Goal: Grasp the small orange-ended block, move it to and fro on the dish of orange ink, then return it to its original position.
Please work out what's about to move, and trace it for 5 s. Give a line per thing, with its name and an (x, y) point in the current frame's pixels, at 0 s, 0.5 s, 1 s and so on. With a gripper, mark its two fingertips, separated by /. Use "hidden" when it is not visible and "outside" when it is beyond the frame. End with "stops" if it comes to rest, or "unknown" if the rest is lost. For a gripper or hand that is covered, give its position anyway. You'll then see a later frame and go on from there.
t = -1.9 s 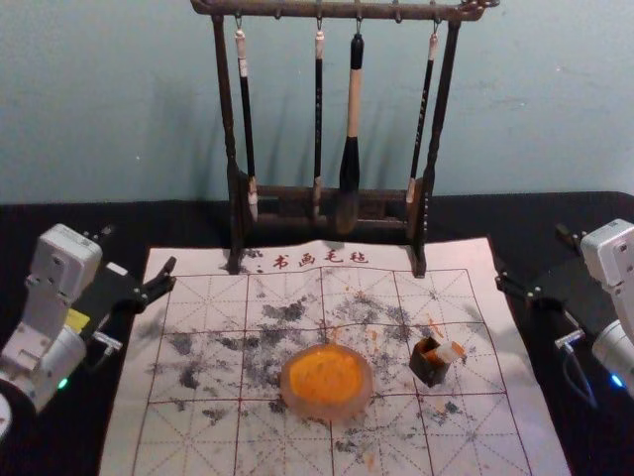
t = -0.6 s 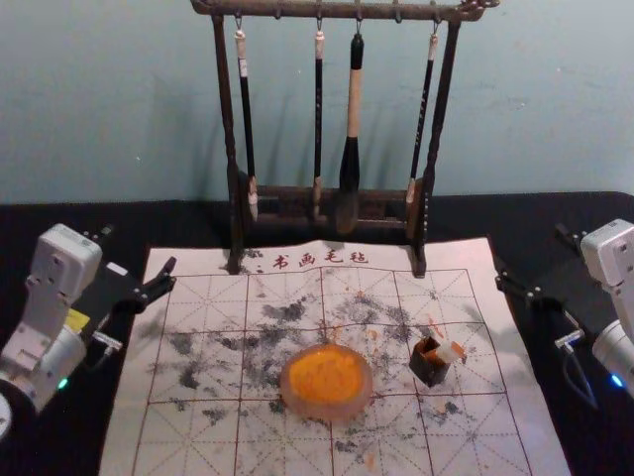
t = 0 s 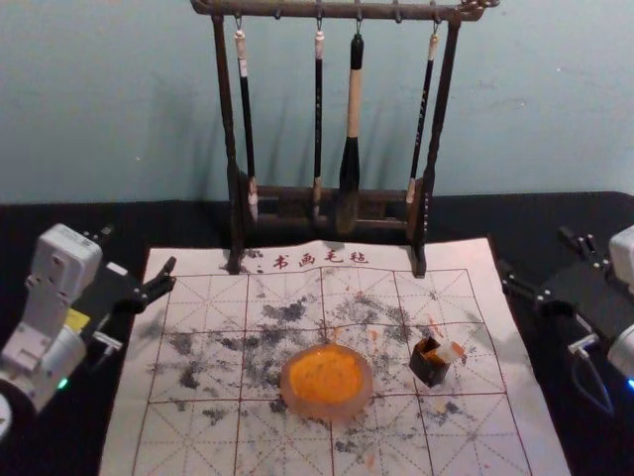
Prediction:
robot's right gripper: (503, 261)/(560, 230) (488, 291)/(541, 254) (455, 341)/(500, 300) (437, 366)/(480, 325) (438, 368)/(480, 328) (438, 366)/(481, 326) (439, 365)/(480, 327) (447, 356)/(471, 334) (459, 349)/(465, 344) (459, 349)/(465, 344) (462, 342)/(467, 338)

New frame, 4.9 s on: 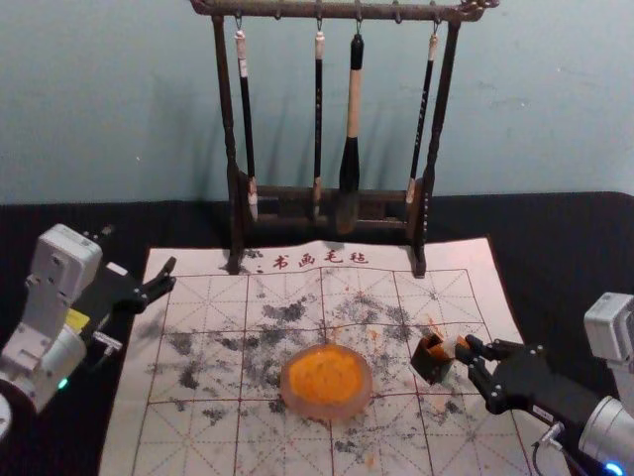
orange ink stick with white band: (447, 348) (449, 339) (458, 324) (441, 302) (421, 283) (383, 299) (356, 326) (344, 353) (338, 375) (335, 374) (332, 360)
robot's right gripper: (461, 346)/(466, 341) (466, 334)/(471, 330) (477, 320)/(482, 315) (472, 292)/(478, 287) (439, 274)/(443, 269) (398, 288)/(401, 281) (367, 315)/(370, 308) (354, 340)/(356, 332) (347, 361)/(348, 353) (345, 364)/(346, 356) (341, 351)/(343, 343)

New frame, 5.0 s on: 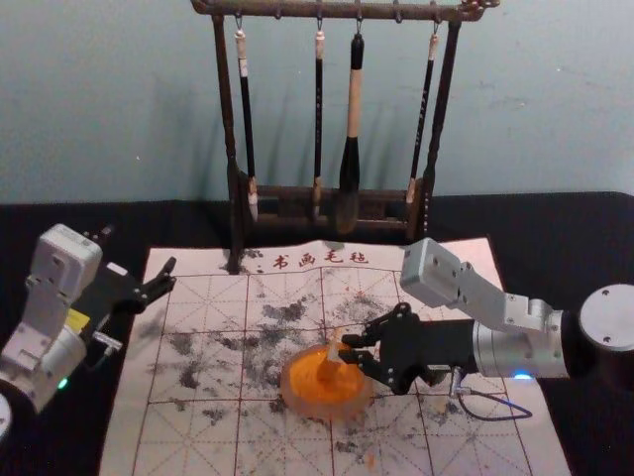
orange ink stick with white band: (332, 360) (346, 361) (350, 370) (334, 372) (326, 367) (330, 350) (350, 358) (349, 376) (333, 372) (326, 360) (341, 355)
robot's right gripper: (341, 351)/(343, 343) (354, 348)/(356, 340) (360, 359)/(361, 351) (340, 370)/(342, 361) (332, 357)/(333, 349) (338, 339)/(340, 331) (358, 344)/(360, 336) (357, 365)/(359, 356) (339, 367)/(341, 358) (332, 348)/(334, 340) (351, 339)/(353, 331)

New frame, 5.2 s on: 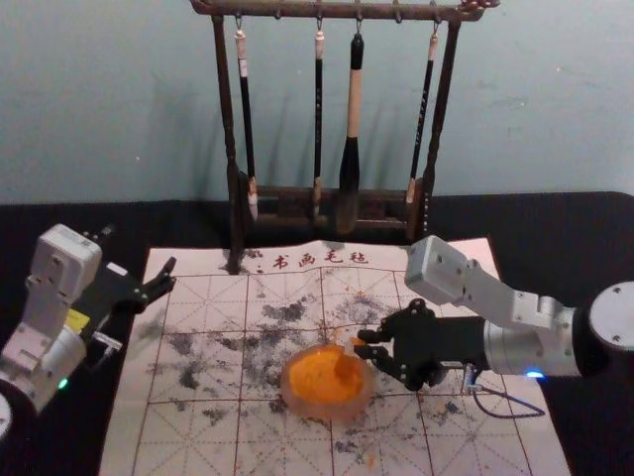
orange ink stick with white band: (349, 358) (342, 379) (327, 376) (335, 353) (346, 342) (369, 328) (424, 304) (441, 322) (457, 340) (463, 342) (458, 344)
robot's right gripper: (358, 345)/(360, 338) (350, 367)/(352, 358) (338, 366)/(339, 358) (346, 346)/(348, 339) (360, 338)/(362, 330) (385, 323)/(387, 316) (441, 301)/(445, 294) (466, 324)/(470, 316) (476, 340)/(480, 332) (478, 337)/(482, 330) (473, 339)/(476, 332)

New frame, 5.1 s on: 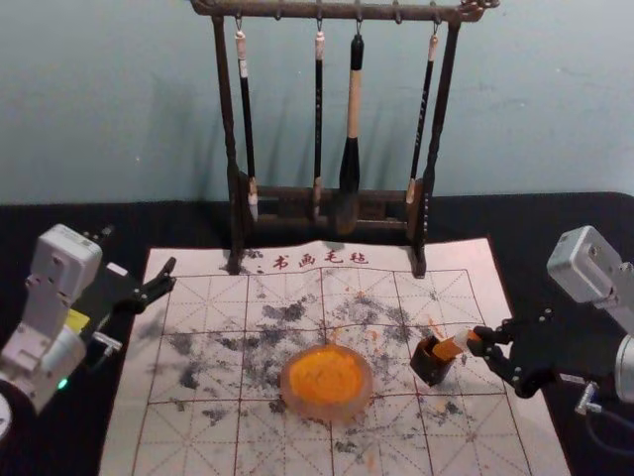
orange ink stick with white band: (457, 344) (454, 346) (450, 346) (447, 347) (447, 348) (446, 349) stops
robot's right gripper: (472, 340)/(475, 333) (468, 339)/(471, 333) (464, 340)/(467, 333) (457, 343)/(460, 336) (456, 345)/(459, 338) (456, 344)/(459, 337) (457, 344)/(459, 337) (452, 349)/(460, 331) (445, 363)/(465, 319) (443, 369)/(468, 313) (438, 333)/(470, 281)

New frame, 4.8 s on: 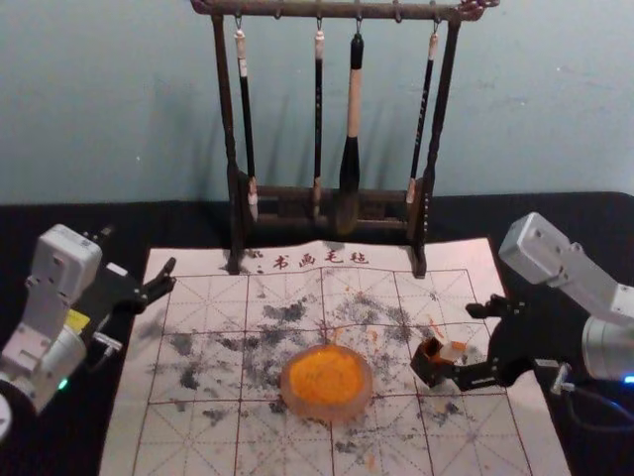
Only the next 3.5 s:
robot's right gripper: (441, 362)/(467, 306) (465, 271)/(514, 229) (508, 281)/(569, 249) (513, 297)/(574, 268) stops

